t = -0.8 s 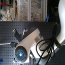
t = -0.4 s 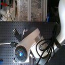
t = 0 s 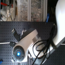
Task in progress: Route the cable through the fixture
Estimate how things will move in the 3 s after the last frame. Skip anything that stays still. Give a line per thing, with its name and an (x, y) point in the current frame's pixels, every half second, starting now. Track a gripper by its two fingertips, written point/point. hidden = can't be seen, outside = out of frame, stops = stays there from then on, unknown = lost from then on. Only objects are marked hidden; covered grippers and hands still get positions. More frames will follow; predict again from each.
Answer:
robot's right gripper: (25, 25)/(25, 24) (22, 27)/(22, 27) (20, 29)/(20, 28) (18, 29)/(18, 28) (17, 29)/(17, 28) (15, 30)/(15, 29) (13, 28)/(13, 28)

